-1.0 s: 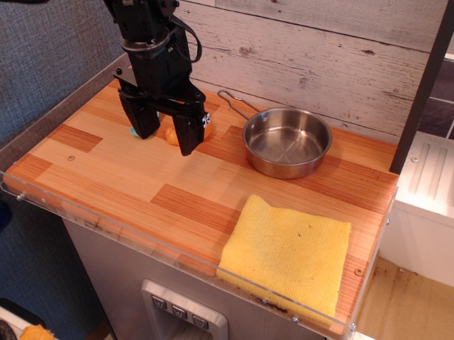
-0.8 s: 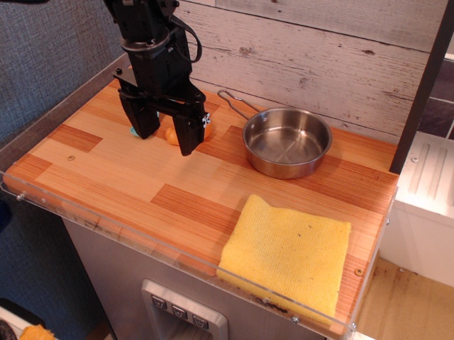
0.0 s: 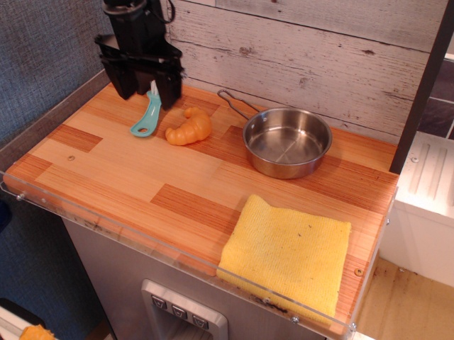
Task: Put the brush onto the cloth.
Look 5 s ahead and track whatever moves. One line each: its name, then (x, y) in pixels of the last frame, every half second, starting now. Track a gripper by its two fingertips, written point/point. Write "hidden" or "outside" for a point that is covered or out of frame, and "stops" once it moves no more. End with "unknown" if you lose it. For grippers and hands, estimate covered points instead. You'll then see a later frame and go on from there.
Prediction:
teal brush with white bristles: (154, 108) (154, 108) (154, 108) (154, 107) (152, 101) (170, 93) (243, 181) (279, 218) (294, 234) stops
black robot gripper: (128, 97)/(168, 108) (122, 99)/(160, 109) (126, 115)/(162, 125) (139, 113)/(163, 120) (141, 110)/(157, 113) (157, 101)/(178, 106) (228, 188)/(253, 200) (264, 224)/(289, 238) (275, 235)/(305, 250) (231, 181)/(283, 202) (169, 140)/(214, 158)

